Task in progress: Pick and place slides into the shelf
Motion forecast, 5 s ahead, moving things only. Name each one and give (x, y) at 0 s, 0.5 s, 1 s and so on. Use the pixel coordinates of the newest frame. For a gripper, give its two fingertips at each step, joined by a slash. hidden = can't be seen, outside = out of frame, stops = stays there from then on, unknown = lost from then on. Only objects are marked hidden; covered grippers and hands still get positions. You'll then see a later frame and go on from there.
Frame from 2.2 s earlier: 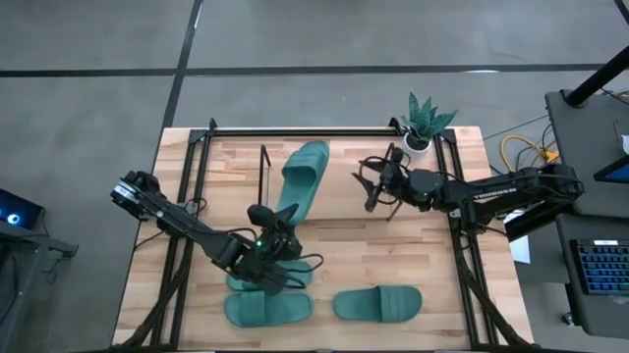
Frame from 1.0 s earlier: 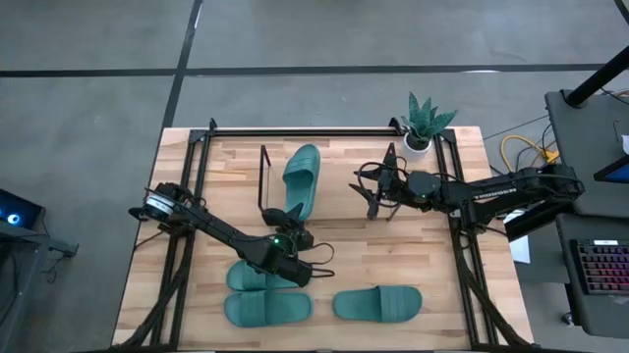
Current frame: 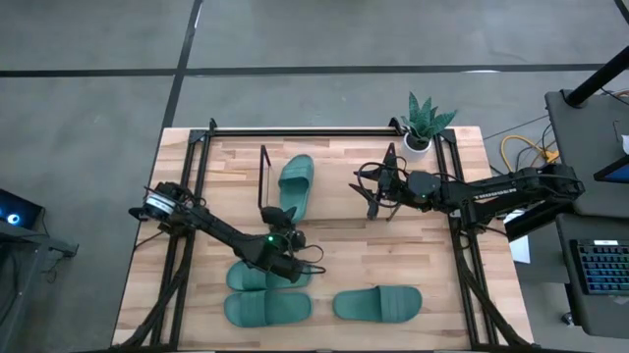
teal slide sandal: (295, 191) (296, 195) (293, 203) stops
robot's left gripper: (295, 208)/(297, 211) (295, 216)/(297, 224) (291, 223)/(292, 233) (290, 227)/(292, 238) (289, 231)/(289, 249) (288, 232)/(288, 251) (292, 193)/(295, 211) (295, 185)/(296, 201) (292, 179)/(294, 194) (294, 184)/(295, 192) (294, 186)/(294, 186)

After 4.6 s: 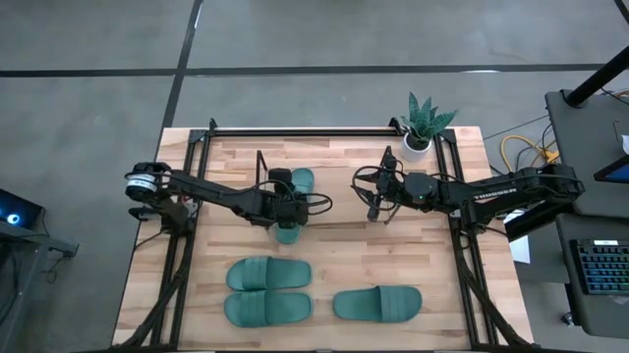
teal slide sandal: (294, 206) (293, 205) (287, 201) (283, 197) (281, 190) (281, 189) (282, 189) (282, 189) (284, 192) stops
robot's left gripper: (294, 185)/(295, 192) (293, 185)/(293, 185) (286, 182)/(286, 182) (279, 180)/(279, 180) (277, 173)/(277, 173) (279, 165)/(279, 165) (279, 168)/(279, 169) (281, 172)/(283, 180) (282, 175)/(285, 184) (283, 180)/(285, 190) (285, 192)/(286, 202)

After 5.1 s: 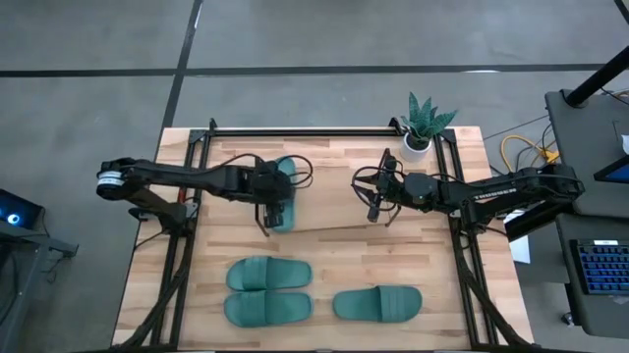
teal slide sandal: (378, 304) (378, 304) (378, 304) (378, 304) (378, 304) (378, 304) (378, 304) (378, 304) (376, 305) (371, 305) (362, 302)
robot's left gripper: (285, 191)/(286, 201) (293, 215)/(291, 227) (267, 224)/(264, 236) (260, 224)/(258, 236) (265, 224)/(262, 237) (268, 227)/(266, 239) (268, 226)/(266, 238) (271, 227)/(269, 239) (271, 227)/(269, 239) (273, 229)/(272, 241) (275, 231)/(273, 243)
robot's right gripper: (351, 184)/(353, 179) (351, 193)/(352, 188) (375, 237)/(375, 232) (412, 281)/(412, 277) (408, 298)/(407, 291) (415, 322)/(412, 310) (415, 312)/(411, 301) (406, 303)/(402, 293) (401, 305)/(397, 294) (395, 306)/(391, 295) (383, 305)/(379, 293)

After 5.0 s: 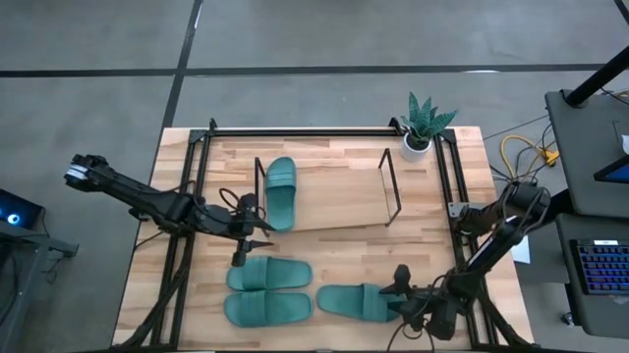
teal slide sandal: (362, 302) (358, 304) (355, 287) (358, 260) (361, 260) (360, 260) (359, 261) (358, 261) (357, 261) (354, 255) (343, 220)
robot's left gripper: (275, 231)/(273, 243) (276, 231)/(274, 243) (276, 231)/(274, 243) (283, 224)/(282, 237) (303, 229)/(302, 241) (313, 228)/(312, 239) (313, 234)/(312, 245) (324, 232)/(321, 251) (328, 235)/(325, 252) (328, 245)/(328, 247) (325, 224)/(325, 226)
robot's right gripper: (383, 305)/(379, 293) (378, 307)/(376, 302) (376, 280)/(376, 280) (386, 261)/(386, 260) (388, 260)/(388, 259) (387, 262)/(387, 261) (387, 262)/(387, 262) (385, 262)/(385, 261) (385, 262)/(385, 261) (385, 261)/(386, 261) (392, 246)/(394, 241)

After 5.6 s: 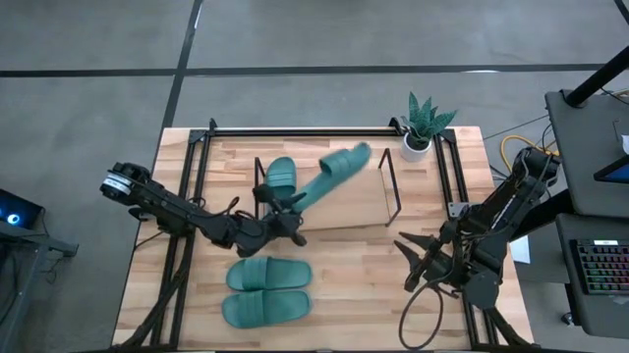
teal slide sandal: (329, 177) (328, 168) (325, 163) (326, 174) (328, 189) (330, 201) (333, 208) (333, 209) (334, 207) (341, 195) (347, 234)
robot's left gripper: (305, 193)/(307, 196) (303, 185)/(305, 187) (309, 184)/(310, 186) (307, 188)/(308, 189) (307, 210)/(308, 211) (307, 221)/(308, 222) (310, 228)/(311, 229) (311, 228)/(312, 229) (306, 225)/(311, 232) (288, 219)/(295, 232) (272, 248)/(269, 264)
robot's right gripper: (395, 240)/(399, 234) (395, 240)/(398, 234) (394, 239)/(398, 234) (385, 236)/(389, 228) (370, 214)/(374, 204) (362, 206)/(363, 197) (362, 197)/(364, 187) (362, 194)/(362, 192) (361, 195)/(362, 193) (368, 185)/(369, 184) (359, 207)/(359, 205)

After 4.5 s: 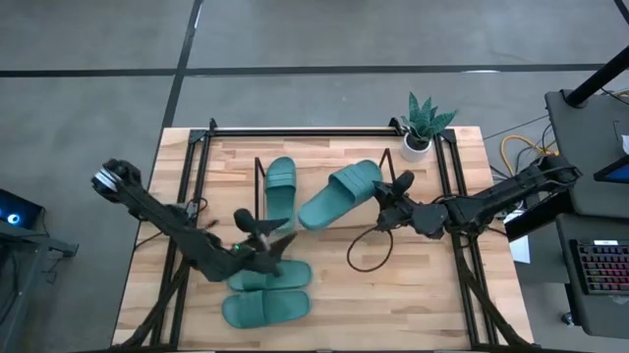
teal slide sandal: (341, 195) (347, 234) (339, 229) (332, 212) (329, 208) (328, 207) (327, 206) (326, 206) (323, 204) (315, 199) (308, 194)
robot's left gripper: (288, 219)/(295, 232) (272, 248)/(269, 264) (277, 245)/(276, 262) (290, 237)/(292, 249) (298, 248)/(301, 261) (312, 242)/(315, 254) (320, 230)/(322, 243) (323, 217)/(324, 230) (324, 224)/(324, 226) (313, 210)/(313, 212) (311, 210)/(311, 212)
robot's right gripper: (368, 185)/(369, 184) (359, 207)/(359, 205) (344, 206)/(344, 204) (340, 192)/(340, 190) (340, 190)/(340, 188) (340, 190)/(340, 188) (340, 191)/(340, 189) (339, 191)/(339, 189) (338, 189)/(338, 187) (340, 183)/(341, 174) (353, 162)/(357, 155)

